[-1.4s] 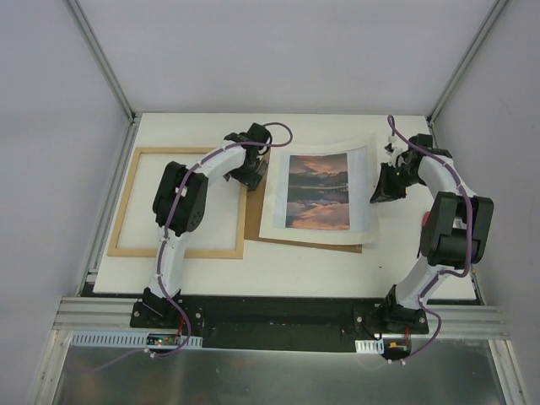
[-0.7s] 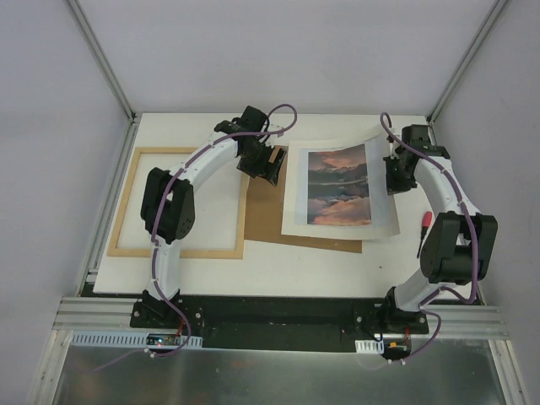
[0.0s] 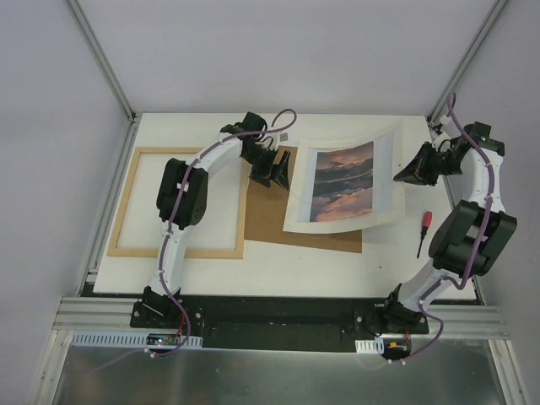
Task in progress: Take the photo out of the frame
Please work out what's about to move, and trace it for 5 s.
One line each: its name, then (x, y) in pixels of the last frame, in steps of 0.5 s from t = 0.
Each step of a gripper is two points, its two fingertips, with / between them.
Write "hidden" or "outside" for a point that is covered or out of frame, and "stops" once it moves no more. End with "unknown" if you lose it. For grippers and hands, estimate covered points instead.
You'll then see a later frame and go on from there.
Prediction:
sunset landscape photo: (344, 181) (343, 180) (341, 178) (340, 176) (341, 176) (340, 179) (346, 193) (350, 201) stops
cream mat border: (347, 180) (346, 177) (345, 175) (343, 173) (344, 172) (344, 176) (349, 192) (352, 202) stops
robot's left gripper: (271, 185)/(289, 188) (275, 185)/(292, 185) (279, 185)/(295, 183) (282, 185)/(297, 180) (286, 181)/(301, 176) (284, 183)/(299, 177) (289, 185)/(304, 180) (291, 191)/(305, 187) (290, 195)/(305, 190) stops
robot's right gripper: (395, 179)/(395, 179) (393, 181)/(393, 181) (391, 173)/(391, 173) (390, 167)/(390, 167) (390, 168)/(390, 168) (390, 166)/(390, 166) (395, 196)/(395, 197) (400, 209)/(403, 211) (400, 211)/(405, 213) (398, 212)/(405, 214) (396, 213)/(407, 217)

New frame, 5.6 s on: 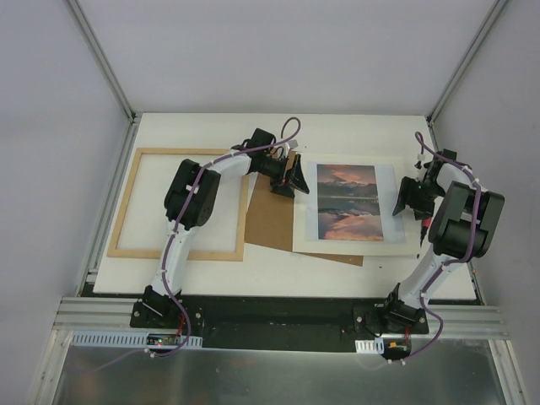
robot's right gripper: (394, 214)/(410, 219) (396, 214)/(413, 220) (394, 214)/(412, 217) (392, 215)/(412, 216) (386, 207)/(406, 208) (386, 203)/(405, 205) (387, 198)/(407, 200) (385, 205)/(406, 202) (389, 210)/(411, 203) stops

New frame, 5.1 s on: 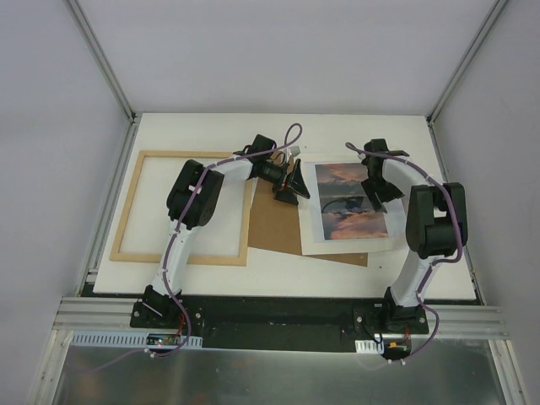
cream mat border: (358, 202) (357, 202) (356, 202) (339, 182) (315, 171) (278, 178) (241, 185) (213, 190) (215, 191) (202, 195) (200, 196)
robot's left gripper: (297, 205)/(310, 198) (297, 205)/(310, 199) (297, 206)/(309, 200) (270, 199)/(284, 192) (225, 181)/(240, 176) (188, 185)/(204, 179) (188, 187)/(204, 181) (188, 187)/(204, 181) (189, 188)/(204, 182) (189, 188)/(204, 181) (227, 179)/(243, 178)
robot's right gripper: (387, 210)/(410, 199) (389, 210)/(409, 204) (400, 205)/(400, 205) (390, 188)/(390, 188) (347, 131)/(347, 131) (335, 126)/(335, 126) (295, 191)/(295, 191) (263, 198)/(263, 198) (266, 196)/(270, 197) (243, 203)/(266, 201) (340, 164)/(366, 161)

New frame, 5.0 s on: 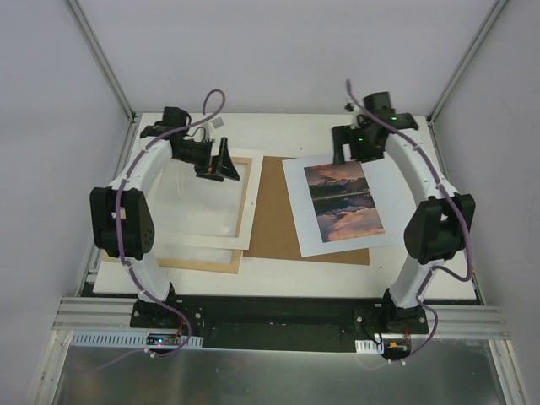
sunset landscape photo: (348, 201) (348, 201) (348, 201) (350, 201) (352, 203) (350, 204) (359, 204) stops
brown backing board: (309, 209) (309, 209) (309, 209) (309, 209) (313, 209) (314, 211) (316, 211) (321, 213) (325, 215) stops
robot's left gripper: (224, 178)/(240, 177) (277, 188)/(299, 191) (283, 198)/(307, 201) (285, 197)/(309, 199) (288, 197)/(313, 199) (291, 199)/(316, 201) (292, 199)/(317, 201) (296, 201)/(321, 201) (301, 203)/(325, 202) (301, 204)/(325, 202) (290, 202)/(314, 199)
robot's right gripper: (333, 166)/(359, 162) (384, 182)/(407, 188) (391, 190)/(413, 197) (390, 190)/(410, 197) (388, 193)/(405, 198) (383, 191)/(397, 198) (393, 196)/(410, 203) (401, 197)/(419, 204) (390, 195)/(405, 202) (384, 197)/(399, 203) (392, 195)/(410, 200)

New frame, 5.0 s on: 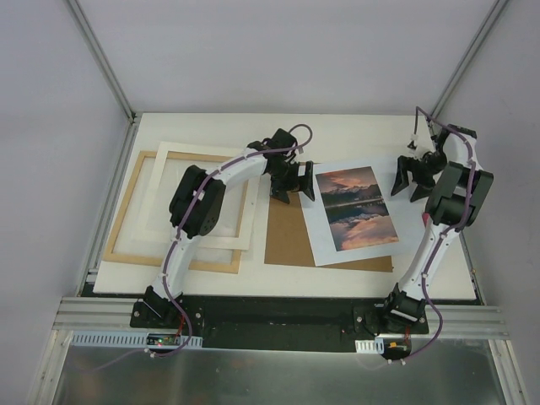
sunset landscape photo: (359, 208) (357, 209) (350, 209) (346, 208) (343, 205) (335, 202) (323, 204) (316, 204) (311, 202) stops
robot's left gripper: (290, 202)/(314, 199) (292, 202)/(316, 199) (295, 203)/(318, 199) (295, 204)/(315, 196) (293, 203)/(312, 194) (279, 189)/(297, 179) (265, 178)/(283, 169) (262, 174)/(281, 167) (249, 163)/(267, 163) (194, 171)/(219, 183) (151, 186)/(178, 190)
robot's right gripper: (393, 195)/(411, 201) (395, 201)/(413, 205) (379, 201)/(395, 205) (372, 204)/(386, 208) (371, 197)/(376, 202) (369, 197)/(371, 199) (352, 204)/(355, 208) (355, 201)/(369, 209) (373, 187)/(399, 191) (397, 193)/(432, 187) (398, 220)/(436, 216)

